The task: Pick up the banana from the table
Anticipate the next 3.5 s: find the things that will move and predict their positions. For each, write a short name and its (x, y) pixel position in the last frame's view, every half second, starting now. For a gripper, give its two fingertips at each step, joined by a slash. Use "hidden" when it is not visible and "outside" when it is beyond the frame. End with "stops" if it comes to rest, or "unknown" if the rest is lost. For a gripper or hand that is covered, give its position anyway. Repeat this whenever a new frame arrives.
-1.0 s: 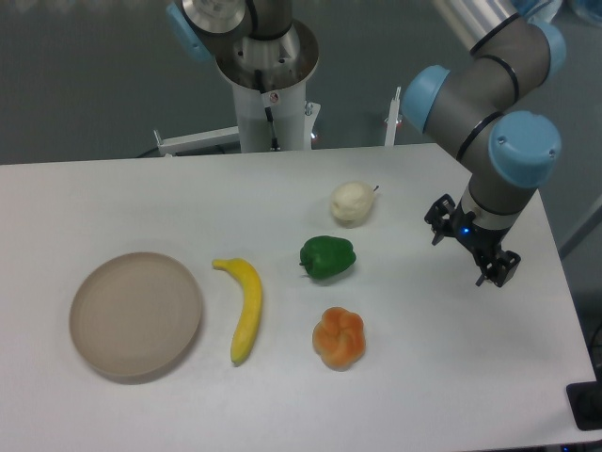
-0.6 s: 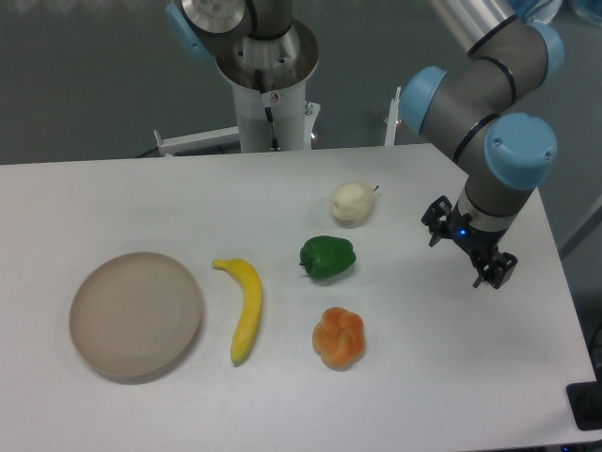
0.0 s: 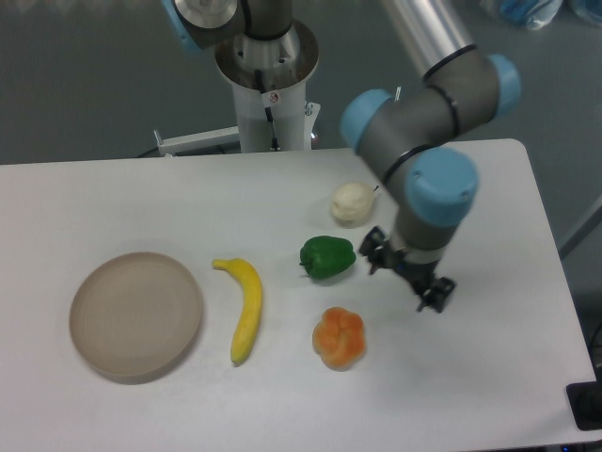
yellow banana: (247, 306) (247, 306) (247, 306) (248, 306) (248, 307) (252, 308) (296, 299) (378, 269)
gripper: (411, 308)/(366, 275) (353, 323)/(305, 299) (298, 326)/(248, 310) (287, 331)/(240, 315) (280, 338)/(234, 320) (254, 336)/(254, 336) (294, 336)/(294, 336) (375, 305)/(375, 305)

